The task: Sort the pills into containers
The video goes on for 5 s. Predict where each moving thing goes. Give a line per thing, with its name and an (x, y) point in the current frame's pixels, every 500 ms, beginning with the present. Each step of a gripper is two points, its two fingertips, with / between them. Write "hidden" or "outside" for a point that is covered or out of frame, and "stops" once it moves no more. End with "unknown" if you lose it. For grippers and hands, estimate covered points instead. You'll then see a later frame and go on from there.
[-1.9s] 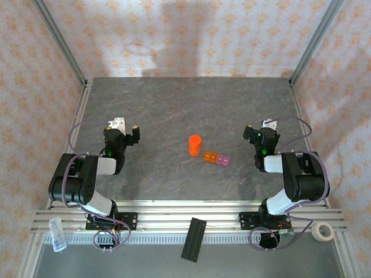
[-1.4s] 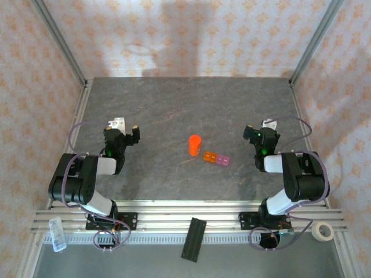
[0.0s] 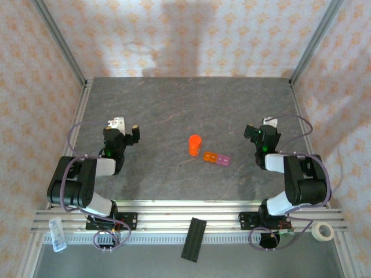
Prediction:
orange pill bottle: (195, 145) (195, 145) (195, 145) (195, 145) (195, 145) (195, 144) (215, 123) (225, 122) stops
robot's left gripper: (114, 127)/(134, 126) (106, 119)/(128, 117) (115, 111)/(136, 108) (126, 122)/(146, 118) (129, 125)/(149, 121) (130, 127)/(150, 122) (132, 127)/(151, 123) (138, 128)/(156, 124) (143, 126)/(162, 124) (141, 127)/(160, 125) (140, 132)/(159, 128)
robot's right gripper: (252, 126)/(271, 132) (265, 108)/(284, 120) (239, 113)/(256, 122) (195, 134)/(215, 132) (187, 144)/(206, 138) (192, 143)/(202, 140) (213, 119)/(223, 119) (223, 121)/(233, 122) (219, 123)/(236, 124) (230, 131)/(247, 135) (235, 159)/(251, 163)

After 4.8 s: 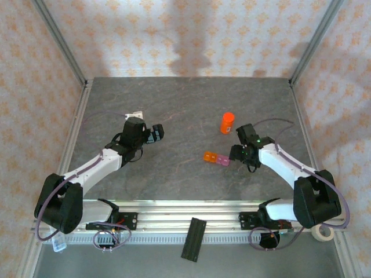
orange and pink pill organizer: (216, 158) (212, 158) (202, 157) (189, 155) stops
robot's right gripper: (235, 156)/(251, 160) (231, 161)/(247, 164) (220, 161)/(236, 165) (198, 157)/(213, 159) (194, 157)/(210, 155) (190, 160)/(205, 154) (187, 162)/(201, 156) (186, 161)/(199, 155) (182, 161)/(194, 154) (185, 162)/(195, 156) (188, 160)/(195, 156)

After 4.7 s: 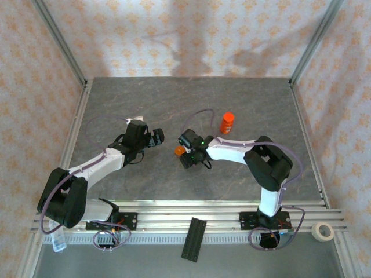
orange and pink pill organizer: (187, 154) (189, 153) (190, 145) (188, 138) (188, 137) (188, 137) (189, 135) (189, 135) (188, 143) (185, 150) (185, 152)
robot's left gripper: (141, 138)/(159, 133) (143, 138)/(161, 133) (154, 132)/(169, 125) (169, 124)/(178, 114) (176, 127)/(185, 118) (180, 126)/(190, 117) (183, 126)/(192, 116) (188, 122)/(194, 112) (163, 121)/(174, 111) (156, 129)/(169, 119) (157, 130)/(169, 119)
robot's right gripper: (186, 162)/(195, 156) (189, 160)/(195, 156) (190, 150)/(196, 147) (187, 143)/(193, 142) (186, 142)/(192, 141) (186, 141)/(192, 140) (187, 141)/(192, 140) (185, 139)/(191, 139) (187, 145)/(193, 144) (183, 157)/(189, 155) (181, 159)/(191, 153)

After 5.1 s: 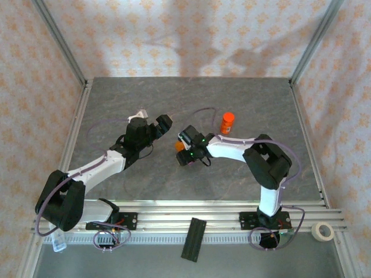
orange and pink pill organizer: (185, 152) (188, 151) (190, 148) (192, 145) stops
robot's left gripper: (157, 130)/(169, 119) (157, 131)/(170, 120) (157, 130)/(170, 120) (157, 130)/(170, 120) (156, 130)/(171, 121) (152, 131)/(171, 127) (159, 134)/(178, 136) (165, 139)/(183, 146) (166, 140)/(184, 148) (163, 130)/(182, 136) (164, 129)/(182, 135)
robot's right gripper: (182, 160)/(193, 154) (192, 159)/(205, 154) (202, 153)/(214, 149) (201, 151)/(213, 147) (206, 148)/(220, 145) (201, 137)/(215, 137) (199, 139)/(212, 140) stops

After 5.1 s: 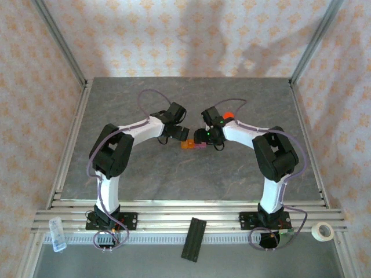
orange pill bottle: (227, 123) (227, 123) (227, 123) (227, 123) (227, 123) (227, 123) (227, 123) (226, 123) (218, 111) (206, 109) (196, 114)
robot's left gripper: (164, 129)/(182, 134) (160, 117)/(180, 120) (150, 127)/(170, 127) (139, 126)/(160, 124) (137, 127)/(158, 125) (141, 126)/(161, 125) (145, 126)/(165, 126) (149, 123)/(169, 123) (162, 114)/(181, 120) (176, 109)/(192, 120) (183, 111)/(195, 126)
robot's right gripper: (198, 141)/(210, 141) (198, 138)/(211, 139) (198, 126)/(213, 127) (210, 107)/(226, 107) (224, 108)/(240, 110) (220, 113)/(235, 115) (222, 120)/(233, 121) (222, 120)/(232, 121) (214, 104)/(223, 106) (204, 104)/(213, 106) (193, 109)/(201, 111)

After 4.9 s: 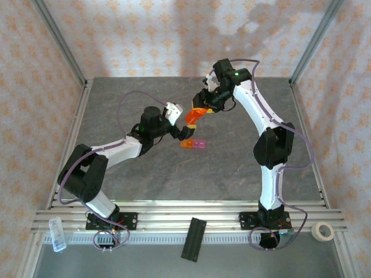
orange pill bottle: (197, 114) (192, 114) (191, 116) (191, 116) (191, 116) (190, 113) (190, 110) (191, 108) stops
robot's left gripper: (182, 110)/(195, 125) (185, 112)/(195, 123) (187, 113)/(195, 123) (188, 115)/(195, 123) (189, 116)/(196, 123) (188, 113)/(195, 118) (187, 110)/(194, 116) (188, 109)/(195, 115) (189, 109)/(195, 115) (189, 108)/(195, 113) (188, 106)/(194, 111)
robot's right gripper: (194, 109)/(202, 111) (189, 109)/(197, 112) (189, 111)/(196, 114) (189, 111)/(197, 115) (189, 111)/(197, 114) (202, 95)/(214, 104) (205, 92)/(216, 103) (196, 91)/(207, 100) (190, 95)/(199, 102) (192, 95)/(198, 99) (194, 90)/(203, 96)

